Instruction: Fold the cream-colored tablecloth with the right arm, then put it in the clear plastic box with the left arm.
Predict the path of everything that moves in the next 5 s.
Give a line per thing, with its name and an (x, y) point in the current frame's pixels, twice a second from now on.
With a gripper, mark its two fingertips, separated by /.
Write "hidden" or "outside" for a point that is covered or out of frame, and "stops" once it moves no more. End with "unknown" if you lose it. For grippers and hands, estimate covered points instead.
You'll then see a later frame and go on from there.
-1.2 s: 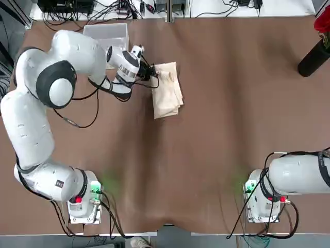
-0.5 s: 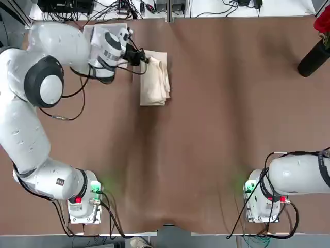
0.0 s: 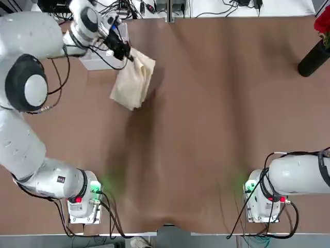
cream-colored tablecloth: (133, 79) (102, 65) (91, 58) (91, 52) (92, 46) (94, 44) (94, 45) (97, 44) (100, 46) (102, 49) (103, 49)
left gripper: (131, 61)/(134, 59) (105, 45)/(108, 44) (95, 42)/(98, 40) (97, 37)/(100, 36) (99, 33)/(101, 32) (102, 33)/(104, 32) (102, 34)/(105, 34) (106, 34)/(108, 34) (108, 33)/(111, 32) (109, 34)/(111, 32) (108, 41)/(110, 38)

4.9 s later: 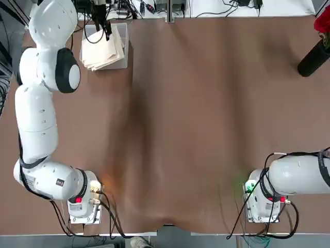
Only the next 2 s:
left gripper: (107, 41)/(109, 39) (109, 39)/(112, 36) (110, 32)/(113, 25) outside outside

